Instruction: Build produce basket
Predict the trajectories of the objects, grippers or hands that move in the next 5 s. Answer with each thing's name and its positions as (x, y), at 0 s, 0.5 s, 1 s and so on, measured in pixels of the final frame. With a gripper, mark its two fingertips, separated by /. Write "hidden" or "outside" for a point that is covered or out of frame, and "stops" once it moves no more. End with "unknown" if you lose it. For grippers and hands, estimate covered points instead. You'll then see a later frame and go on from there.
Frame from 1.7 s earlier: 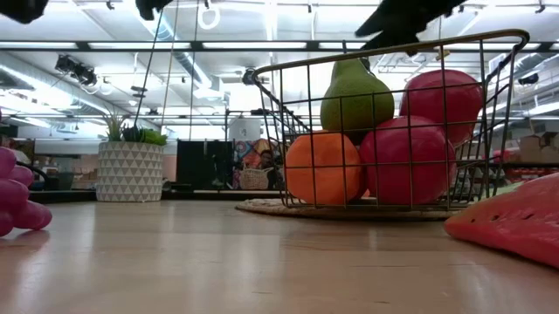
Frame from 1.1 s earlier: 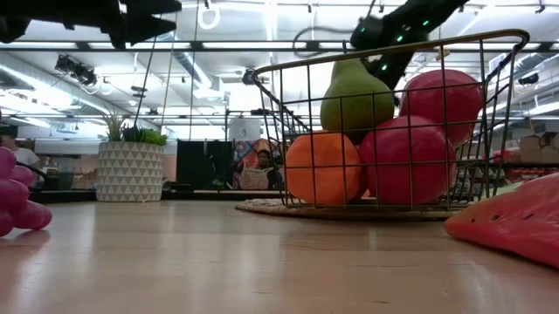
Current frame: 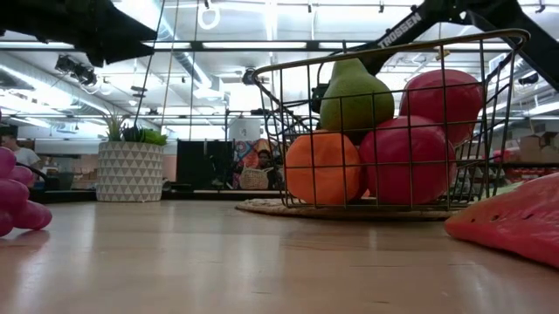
orange: hidden hidden hidden hidden hidden (308, 101) (315, 58) (322, 15) (323, 4) (316, 17) (289, 12)
robot's left gripper: (156, 50)/(159, 36) (153, 66)/(156, 51) stops
robot's right gripper: (343, 175)/(353, 171) (343, 186)/(353, 181) (351, 190)/(359, 186) (354, 188)/(361, 184) (331, 149)/(338, 149) (295, 87)/(299, 105) (299, 38)/(297, 71) outside/(318, 33) outside/(312, 15) (335, 16)/(297, 19) (310, 21)/(271, 7)

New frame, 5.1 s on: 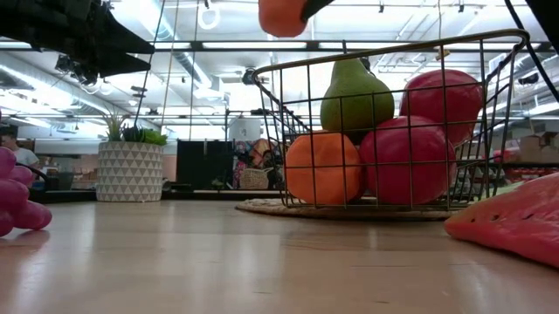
orange: (284, 11) (287, 20) (298, 39) (318, 59) (345, 79) (372, 95) (383, 107) (387, 112) (386, 114) hidden hidden
robot's right gripper: (304, 19)/(266, 4) outside/(272, 16) (289, 29)/(296, 62) (301, 51)/(340, 73) (321, 85)/(361, 95) (355, 86)/(393, 93) (401, 113)/(437, 113) (356, 111)/(385, 125) (374, 110)/(392, 125) (394, 110)/(402, 124) (400, 111)/(409, 119)

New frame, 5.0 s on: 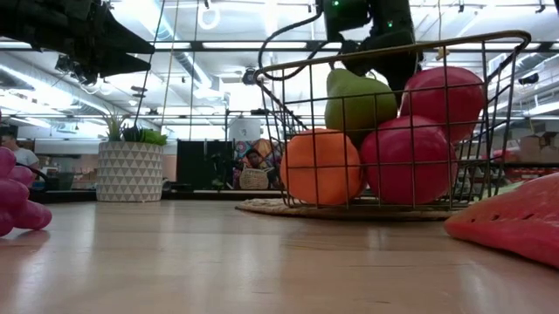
robot's right gripper: (400, 111)/(409, 119) (403, 39)/(410, 63) (494, 7)/(483, 48) outside outside outside outside outside outside outside outside

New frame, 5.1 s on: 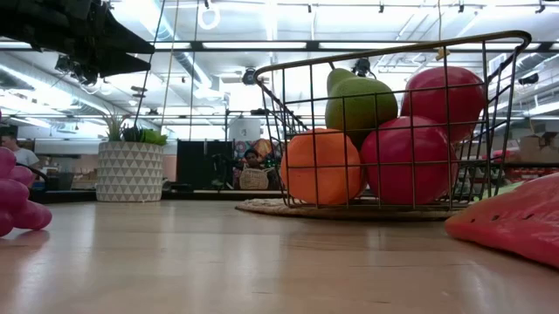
dark red apple: hidden hidden hidden hidden hidden (421, 0) (397, 28) (388, 55) (383, 68) (379, 75) (371, 83)
robot's right gripper: outside outside outside outside outside outside/(436, 17) outside/(391, 48) (384, 38)/(385, 66) (380, 50)/(368, 63) (399, 71)/(354, 68) (393, 81)/(348, 71)

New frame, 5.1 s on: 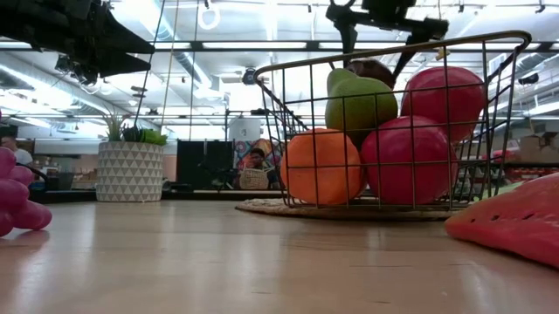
dark red apple: (369, 84) (369, 85) (371, 81) (366, 72) (364, 58) (341, 43) (348, 56) (369, 76) (391, 94) (387, 92) (385, 91)
robot's right gripper: (390, 82)/(347, 71) (391, 84)/(346, 73) (386, 80)/(354, 65) (382, 78)/(348, 58) (393, 54)/(338, 50) (341, 11)/(329, 49) (327, 15)/(340, 58) (370, 68)/(386, 90) (385, 80)/(398, 105) (372, 73)/(380, 102) (366, 72)/(376, 101)

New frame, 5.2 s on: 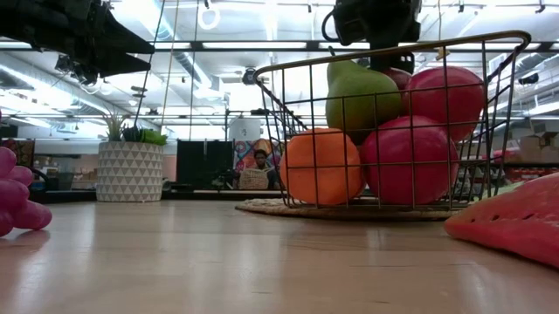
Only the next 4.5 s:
dark red apple: (387, 92) (390, 93) (391, 94) (388, 93) (384, 92) (380, 89) (376, 82) (376, 81) (380, 81) (381, 78)
green pear: (362, 100) (362, 100) (362, 100) (362, 100) (362, 100) (362, 97) (362, 87) stops
robot's left gripper: (152, 67)/(156, 51) (152, 67)/(156, 51) (152, 67)/(156, 51) (152, 67)/(156, 51) (152, 67)/(156, 51) (152, 67)/(156, 51) (152, 67)/(156, 51) (153, 62)/(157, 41) (156, 35)/(159, 7) (215, 53)/(221, 29)
robot's right gripper: (373, 72)/(381, 102) (368, 68)/(380, 101) (379, 83)/(395, 106) (383, 96)/(398, 112) (381, 93)/(397, 110) (362, 71)/(380, 102) (355, 56)/(362, 94) (355, 57)/(361, 95) (366, 58)/(369, 97) (366, 42)/(366, 85)

